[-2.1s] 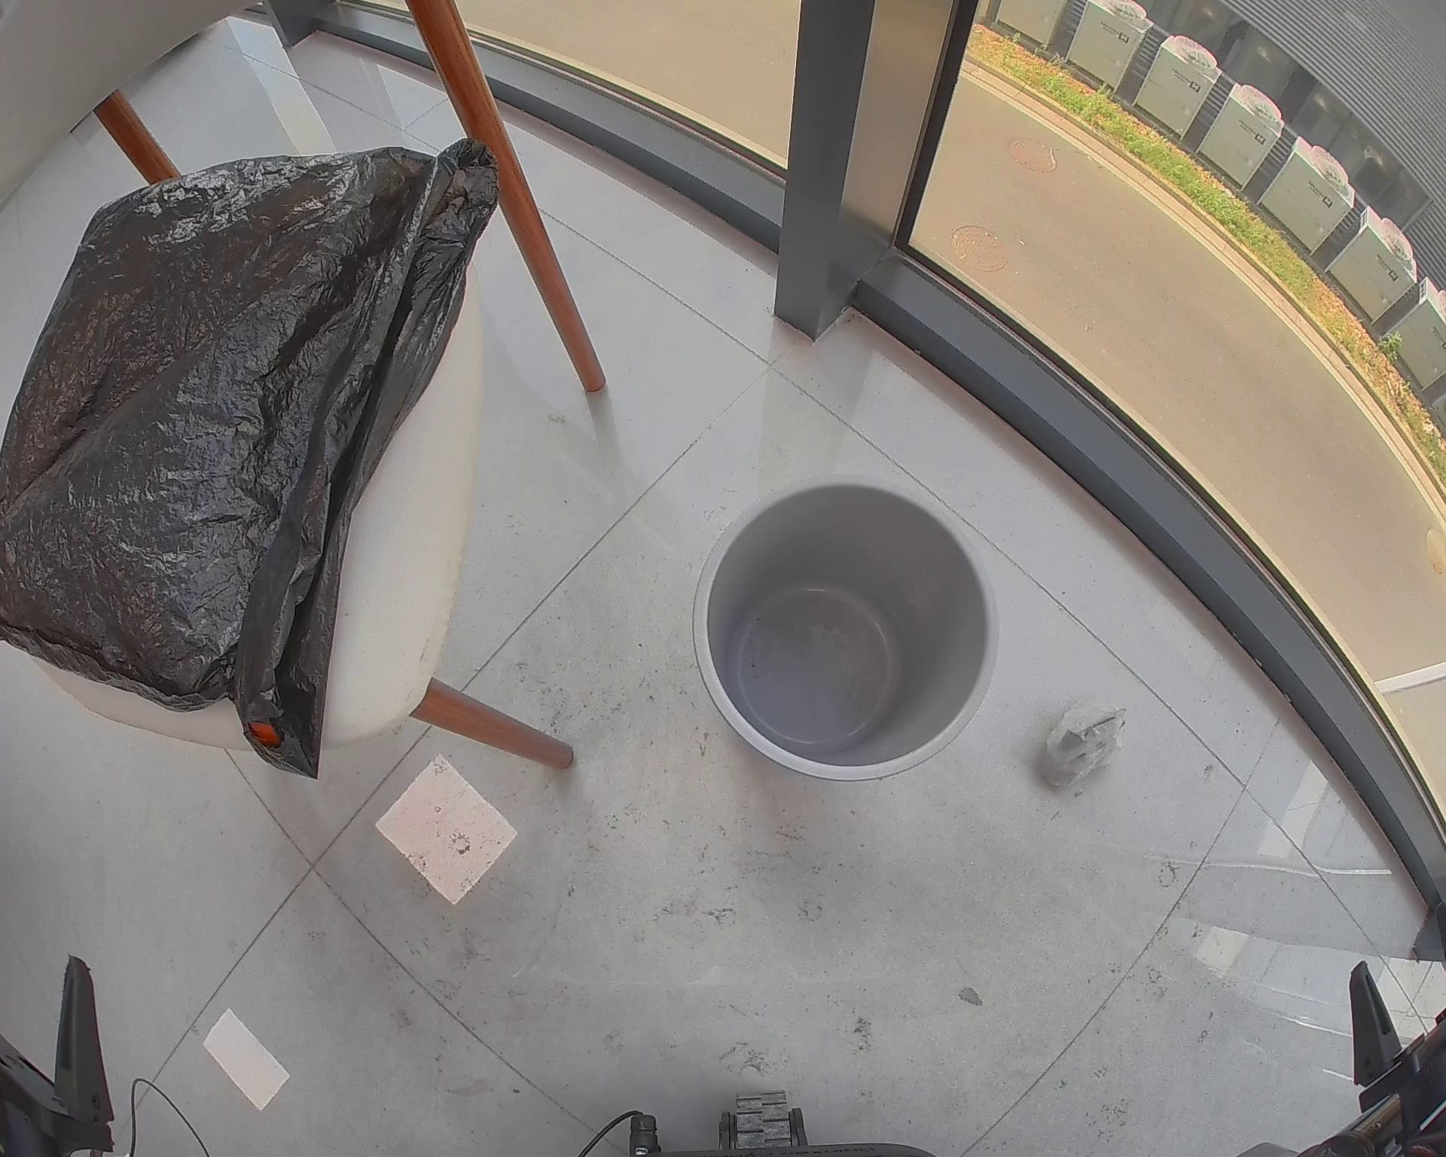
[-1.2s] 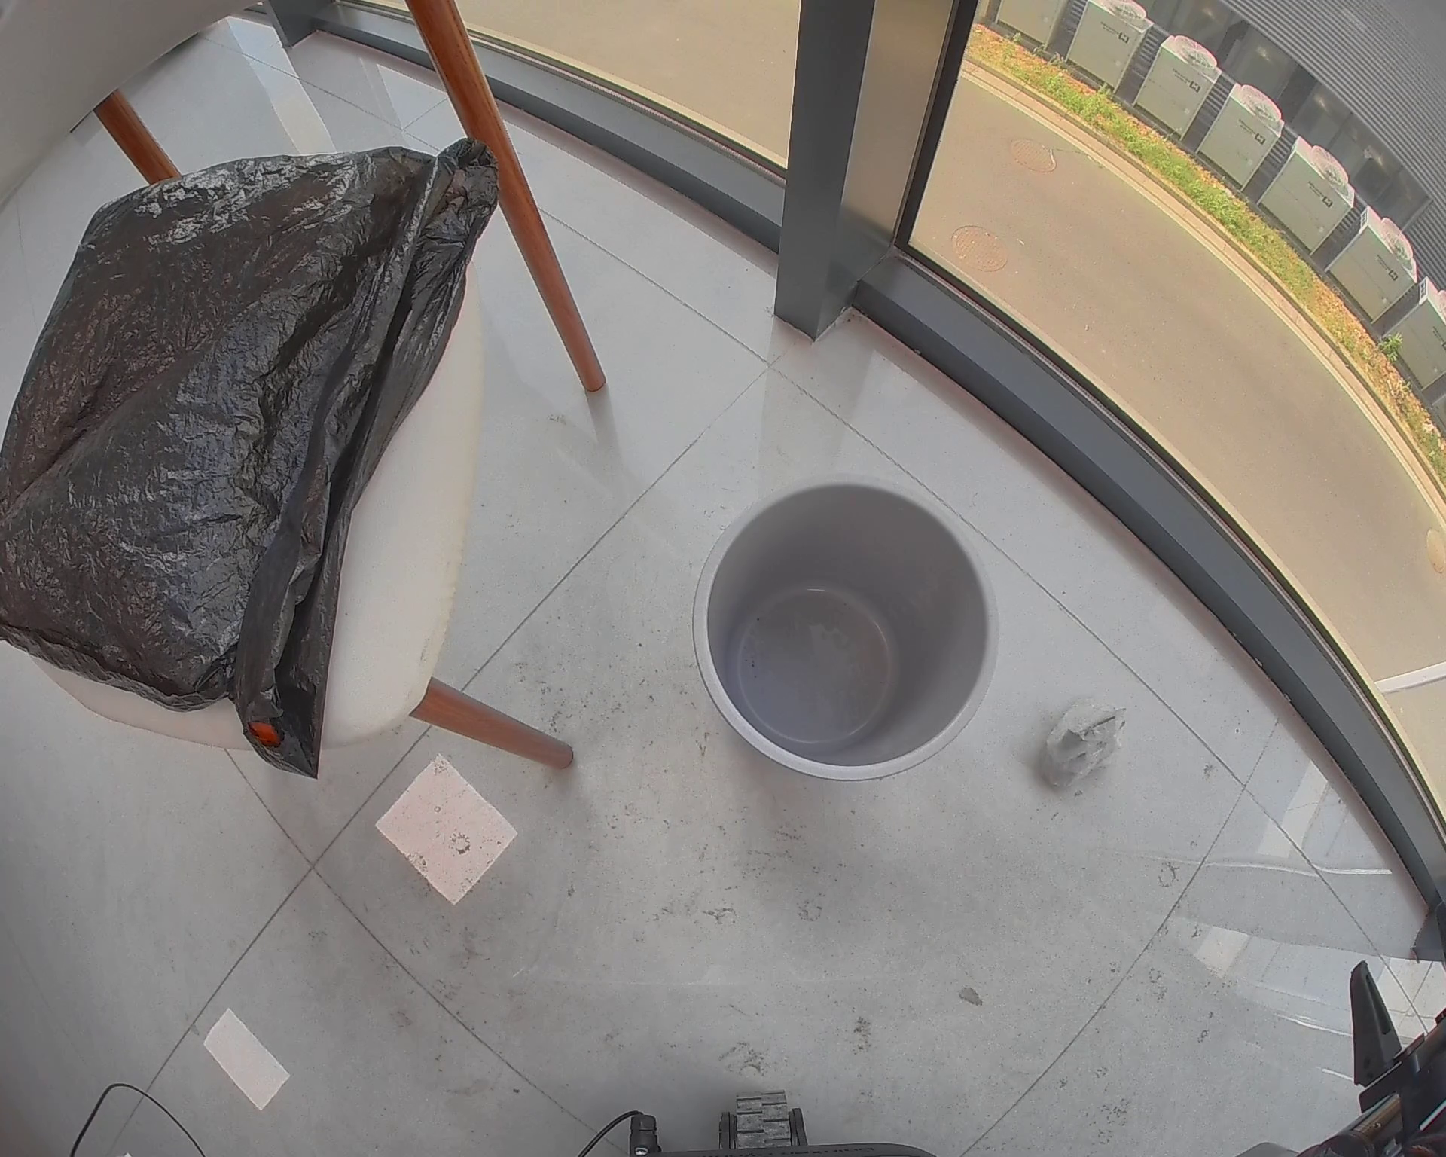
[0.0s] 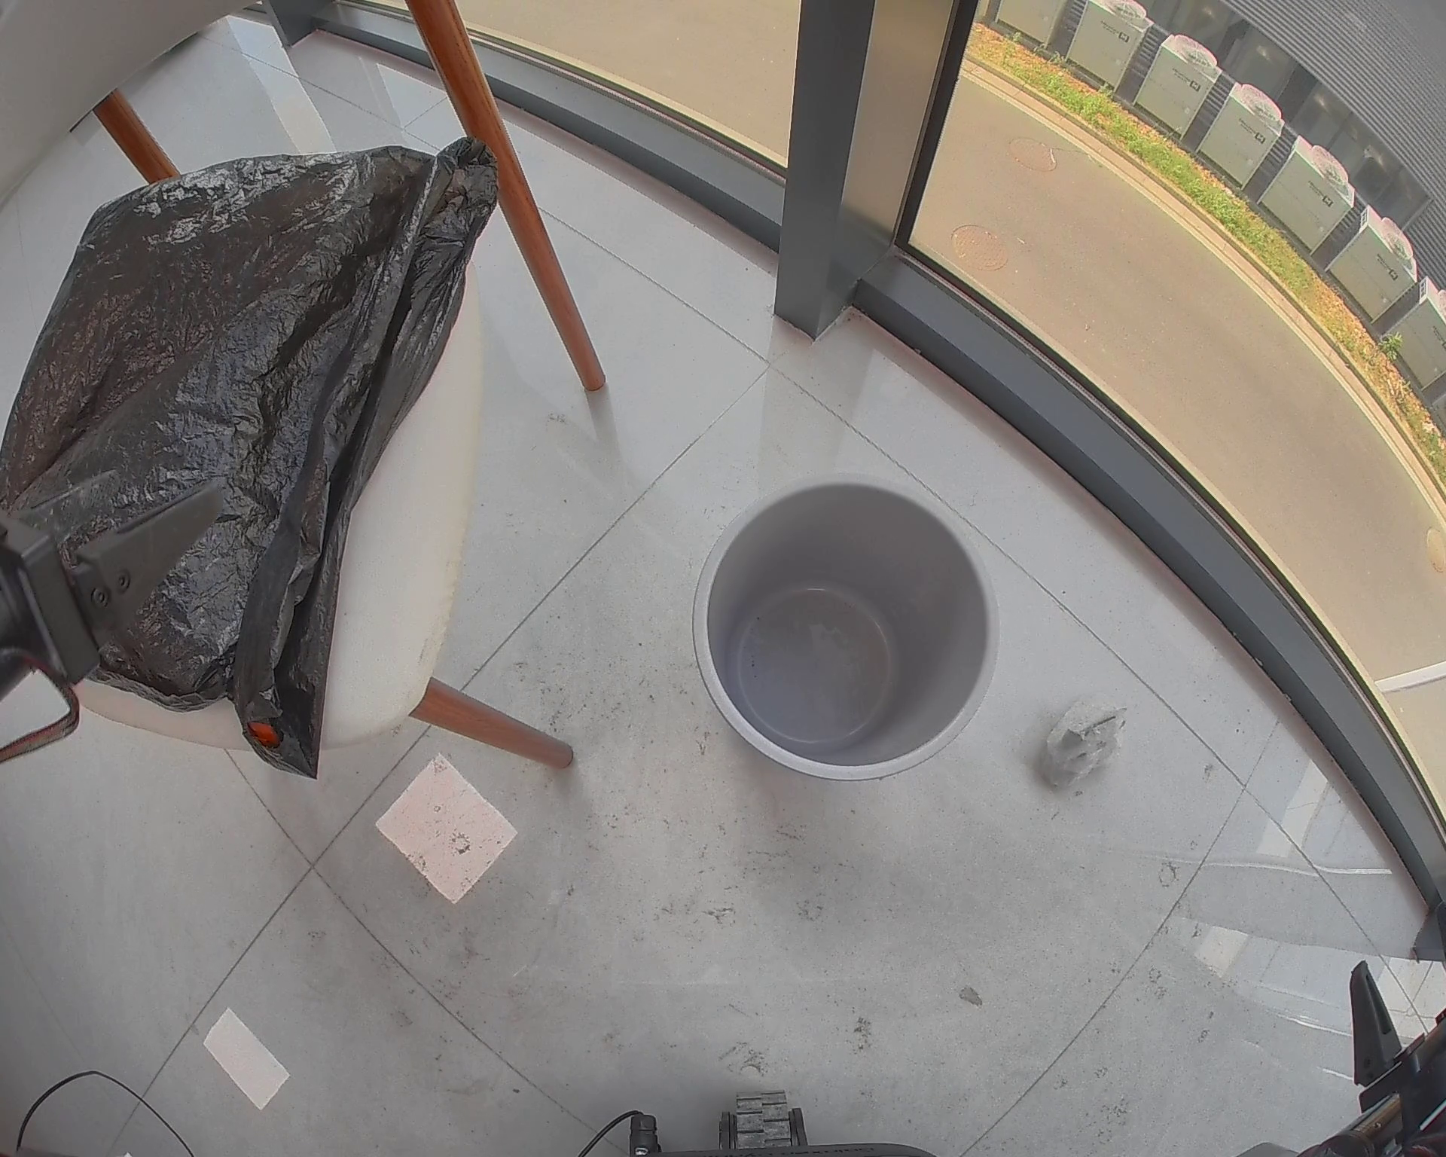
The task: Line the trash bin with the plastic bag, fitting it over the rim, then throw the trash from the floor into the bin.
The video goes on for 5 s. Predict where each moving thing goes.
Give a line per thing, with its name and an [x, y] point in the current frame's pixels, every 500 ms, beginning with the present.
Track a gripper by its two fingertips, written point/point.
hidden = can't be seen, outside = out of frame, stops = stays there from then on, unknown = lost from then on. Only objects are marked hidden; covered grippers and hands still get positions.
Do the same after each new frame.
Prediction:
black plastic bag: [230, 429] [230, 429] [230, 429] [230, 429] [232, 432] [201, 411] [141, 376] [121, 383] [163, 441] [276, 531] [463, 486]
robot's left gripper: [119, 481]/[217, 494] [192, 427]/[312, 481] [265, 422]/[394, 466] [307, 435]/[437, 480] [348, 453]/[391, 466] [301, 475]/[309, 476] [127, 311]/[134, 310] [149, 236]/[153, 234] [170, 37]/[168, 29] [264, 289]/[255, 290] [646, 103]/[647, 97]

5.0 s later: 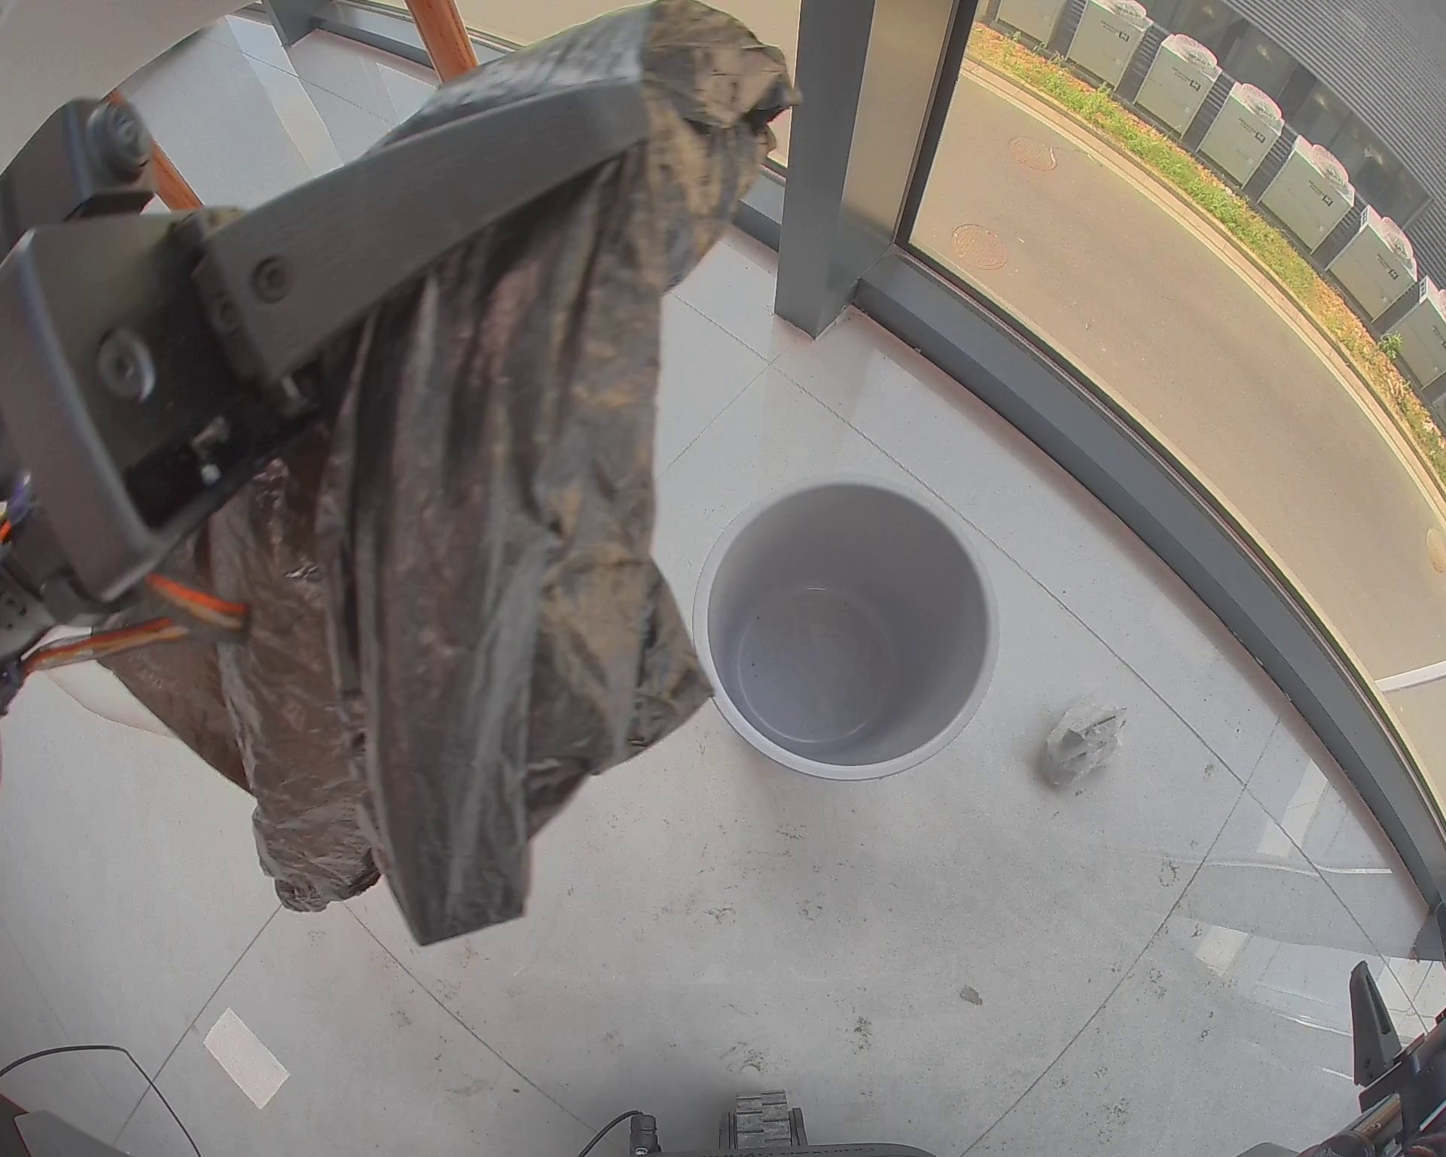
black plastic bag: [463, 486] [734, 528] [879, 604] [889, 611] [881, 584] [873, 558] [864, 536] [853, 518] [843, 501] [833, 522] [823, 552]
robot's left gripper: [646, 103]/[647, 97] [1127, 150]/[1142, 148] [1236, 228]/[1248, 225] [1097, 314]/[1103, 314] [1077, 289]/[1080, 288] [1023, 339]/[1024, 339] [943, 260]/[946, 263] [911, 255]/[917, 260] [902, 314]/[909, 320] [929, 569]/[934, 576] [934, 715]/[939, 722]

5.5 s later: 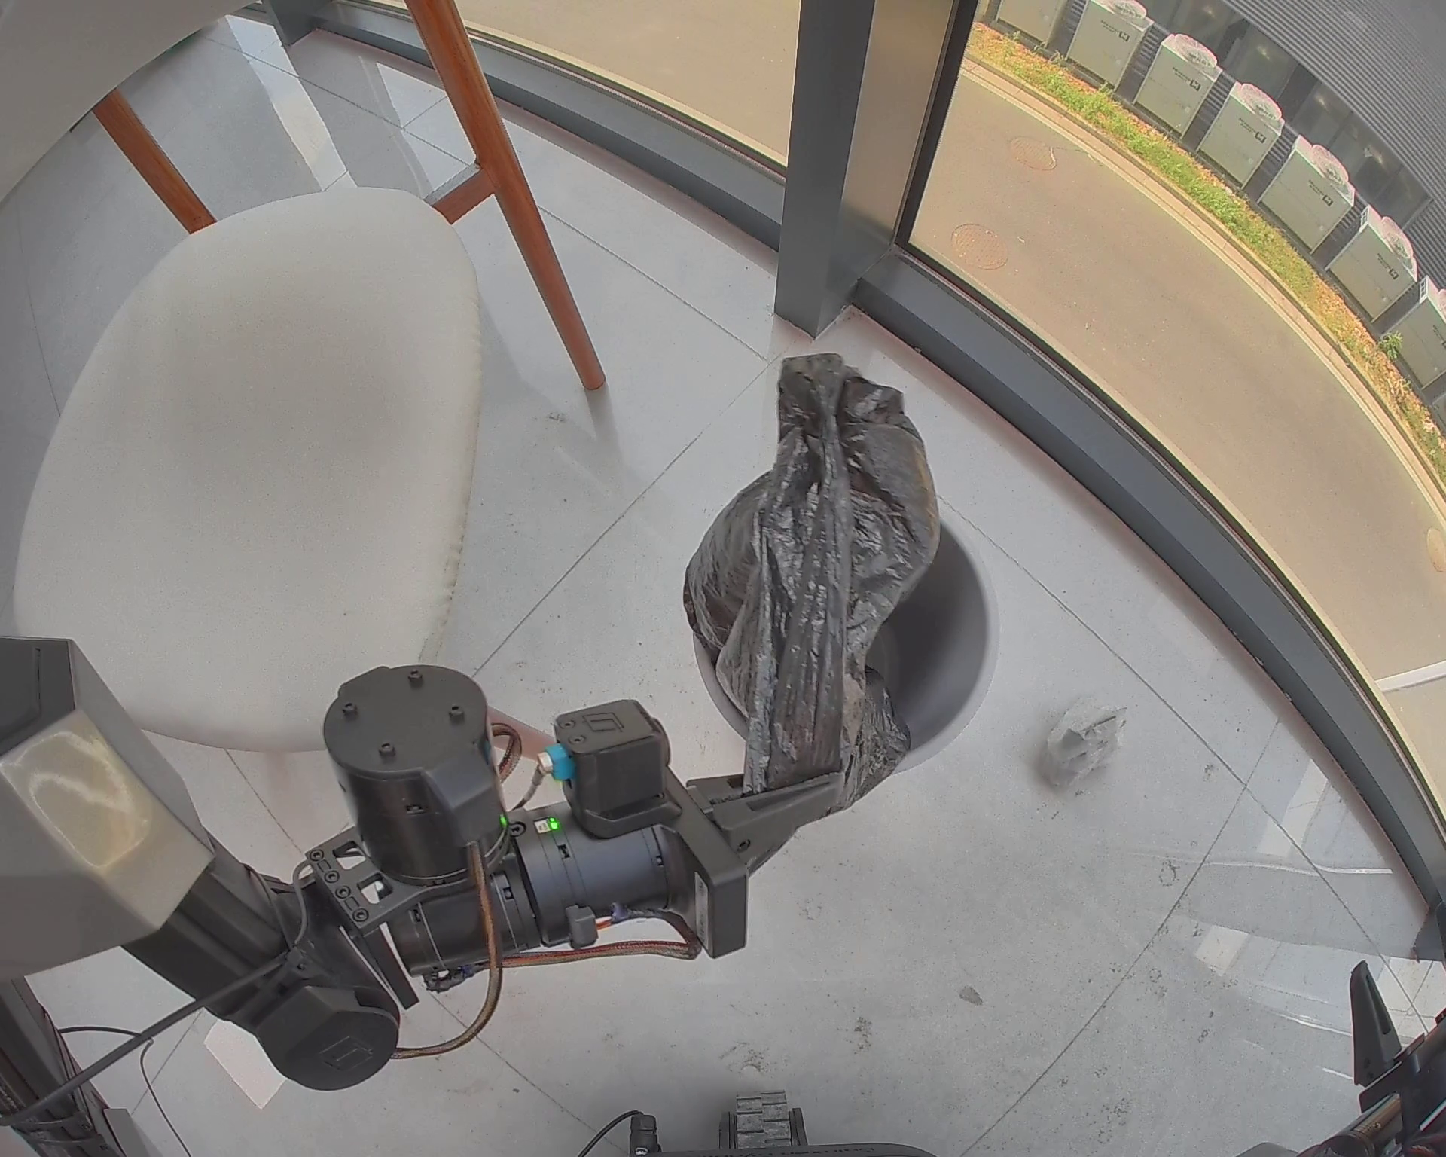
black plastic bag: [813, 583] [787, 617] [782, 660] [809, 712] [793, 701] [789, 689] [785, 689] [792, 692] [803, 698] [798, 693] [801, 684]
robot's left gripper: [829, 778]/[835, 784] [802, 731]/[808, 737] [789, 770]/[795, 777] [854, 856]/[860, 864] [837, 839]/[844, 846] [836, 811]/[844, 818] [823, 798]/[831, 805] [837, 780]/[845, 787] [846, 848]/[853, 855] [783, 839]/[787, 848] [760, 837]/[760, 847]
robot's right gripper: [1361, 966]/[1438, 914] [1361, 966]/[1438, 914] [1361, 966]/[1438, 914] [1361, 966]/[1438, 914] [1361, 966]/[1438, 914] [1358, 970]/[1436, 917] outside [1415, 671]/[1412, 658] [1193, 720]/[1211, 714] [1152, 728]/[1178, 733] [1024, 812]/[1091, 811]

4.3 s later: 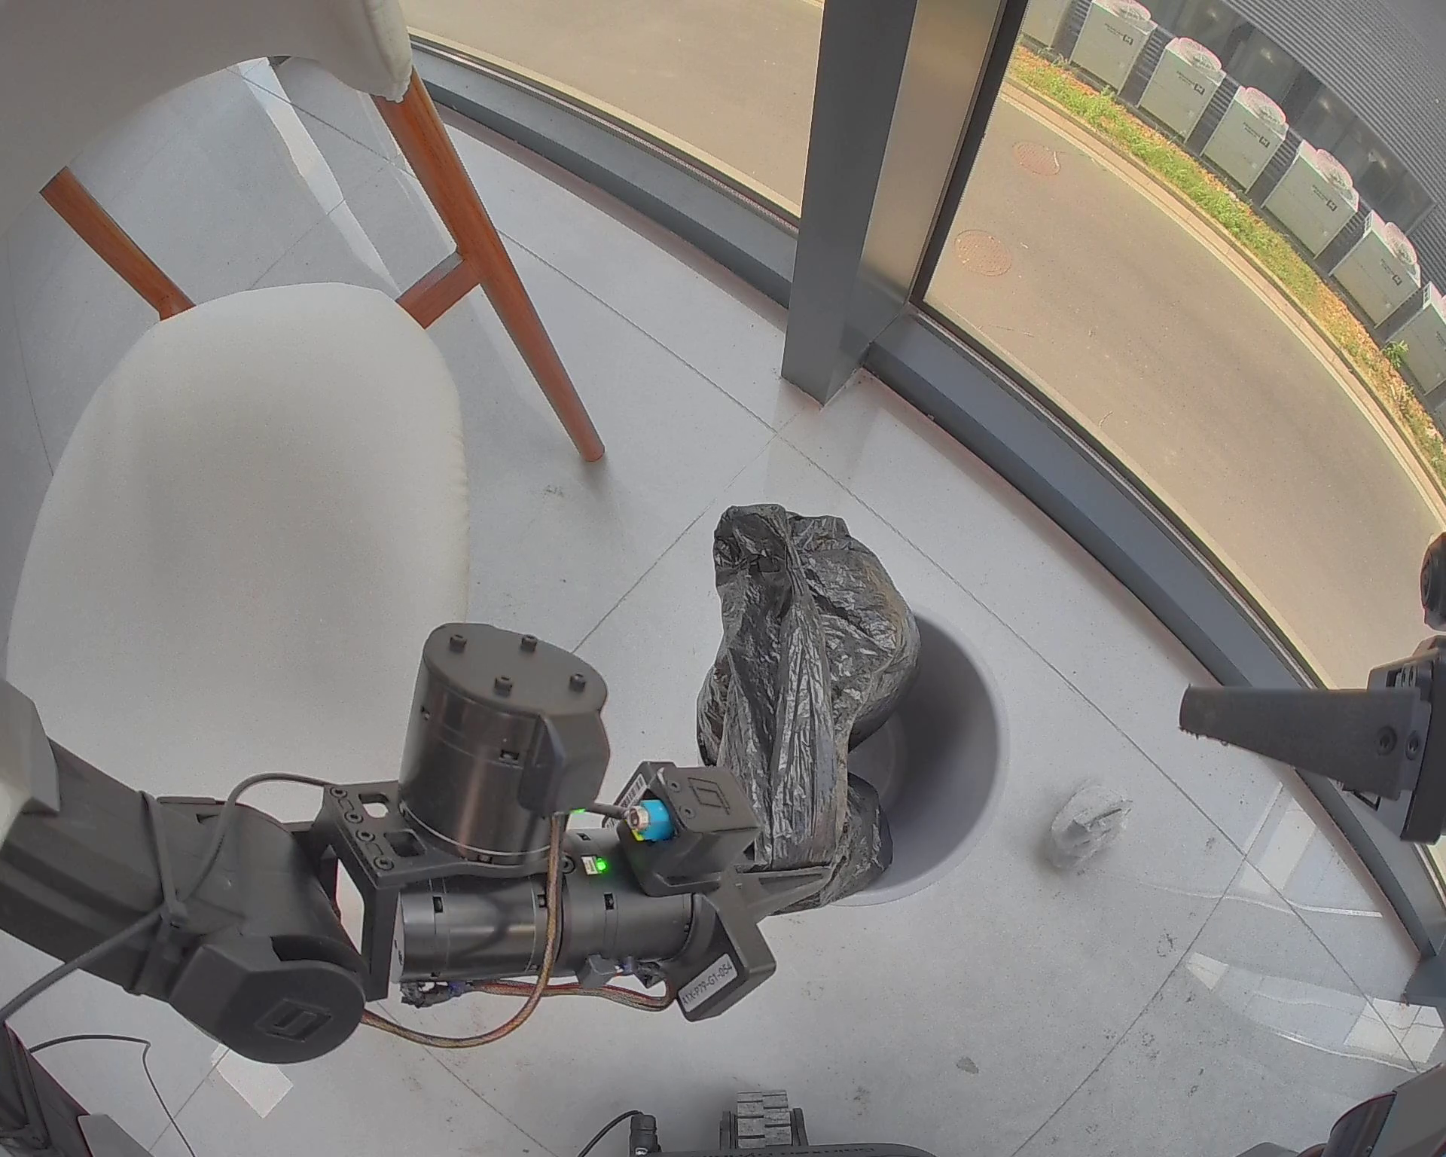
black plastic bag: [802, 701] [793, 682] [831, 701] [881, 741] [859, 795] [859, 795] [859, 802] [854, 791] [854, 757] [859, 768] [863, 770]
robot's left gripper: [817, 866]/[822, 875] [757, 816]/[759, 826] [753, 878]/[751, 888] [776, 908]/[771, 917] [771, 952]/[766, 960] [765, 950]/[760, 958] [762, 948]/[757, 957] [773, 943]/[769, 952] [810, 888]/[806, 897] [863, 839]/[810, 977] [783, 728]/[796, 884]
robot's right gripper: [1186, 715]/[1202, 714] [1053, 791]/[1110, 793] [1008, 820]/[1081, 818] [928, 816]/[1039, 823] [905, 798]/[1019, 816] [932, 791]/[1045, 800] [941, 798]/[1055, 801] [977, 765]/[981, 765] [954, 710]/[959, 710] [966, 732]/[971, 732] [966, 737]/[971, 737]

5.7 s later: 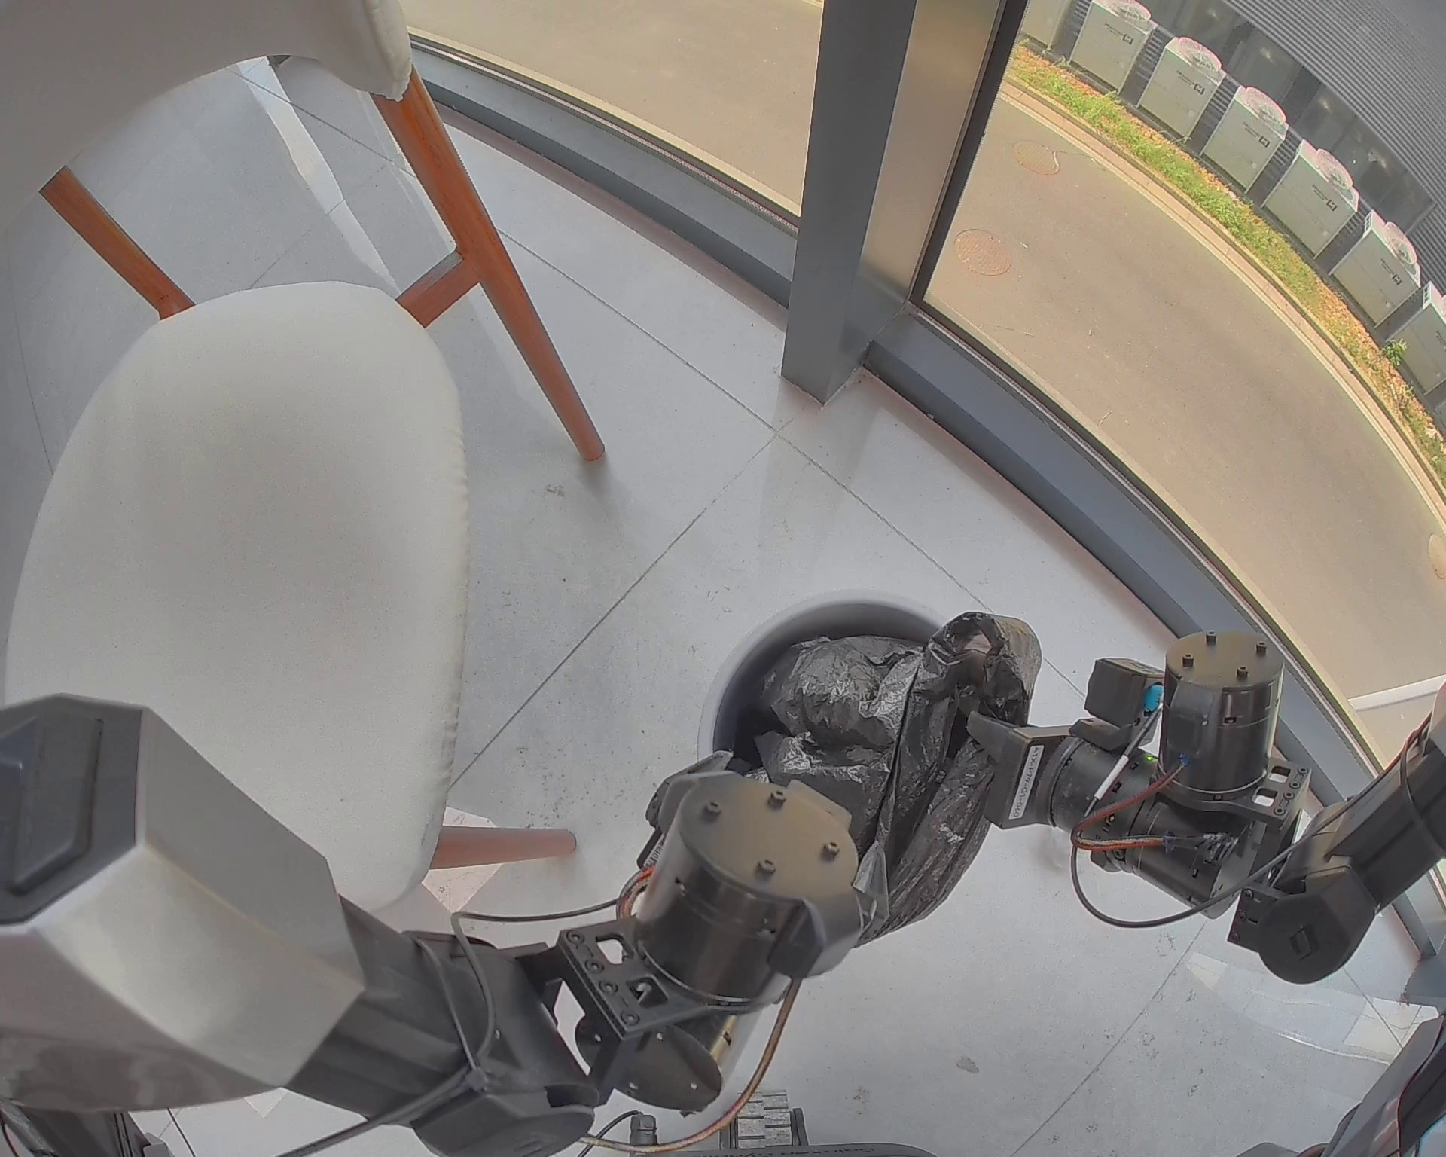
black plastic bag: [870, 773] [873, 773] [875, 772] [877, 770] [876, 769] [870, 768] [862, 759] [860, 746] [877, 782] [870, 791] [861, 737]
robot's left gripper: [728, 766]/[866, 852] [742, 760]/[876, 844] [789, 730]/[923, 803] [775, 710]/[899, 773] [768, 690]/[894, 750] [824, 711]/[830, 714] [785, 614]/[792, 617] [770, 553]/[777, 556] [831, 698]/[838, 701] [810, 733]/[816, 736] [753, 606]/[759, 609]
robot's right gripper: [975, 727]/[980, 727] [982, 721]/[987, 721] [987, 712]/[992, 712] [989, 710]/[993, 710] [986, 714]/[991, 714] [986, 714]/[991, 714] [1023, 673]/[1027, 673] [1065, 676]/[1069, 676] [1045, 756]/[1049, 756] [1034, 781]/[1070, 776] [1032, 668]/[1113, 670]

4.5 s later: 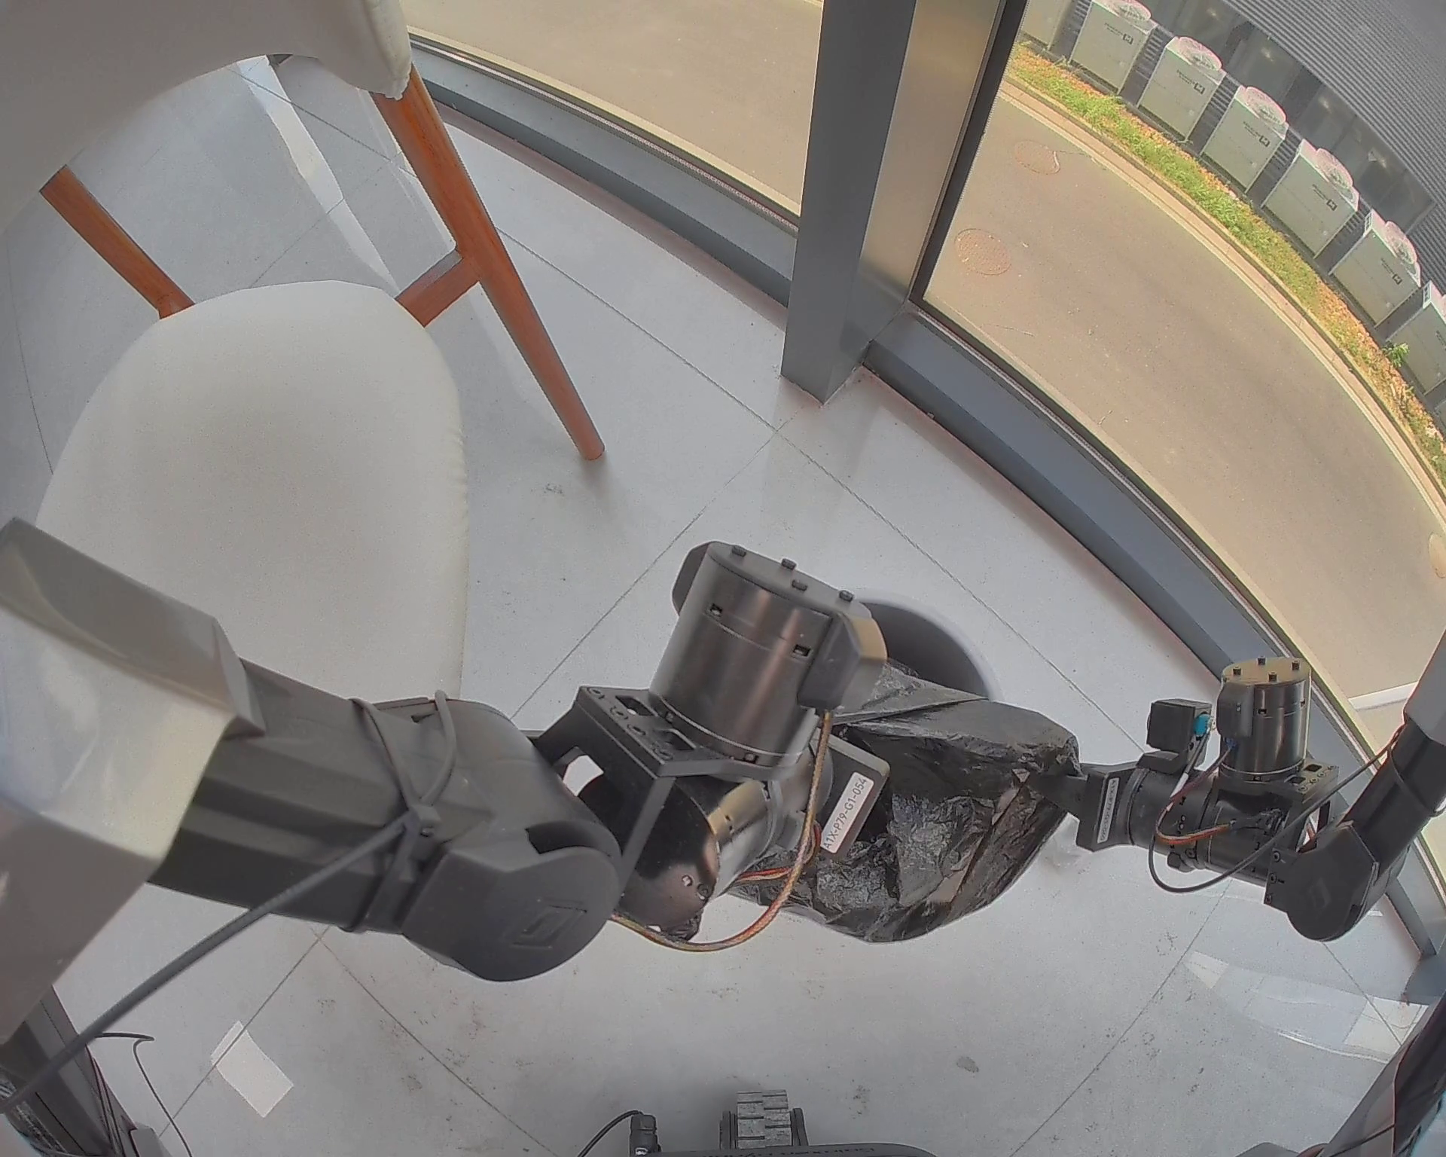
black plastic bag: [870, 791] [861, 737] [850, 722] [840, 719] stops
robot's left gripper: [810, 733]/[816, 736] [753, 606]/[759, 609] [721, 550]/[763, 572] [606, 568]/[722, 640] [583, 463]/[698, 526] [610, 499]/[747, 542] [500, 506]/[671, 555] [112, 245]/[124, 63] [38, 172]/[34, 9] [91, 177]/[52, 19] [97, 186]/[58, 28]
robot's right gripper: [1034, 781]/[1070, 776] [1032, 668]/[1113, 670] [1052, 596]/[1131, 605] [1050, 591]/[1130, 599] [1044, 597]/[1124, 603] [1020, 634]/[1104, 634] [986, 671]/[1075, 651] [948, 648]/[1031, 577] [928, 592]/[1017, 516] [914, 634]/[998, 562] [913, 648]/[970, 599]

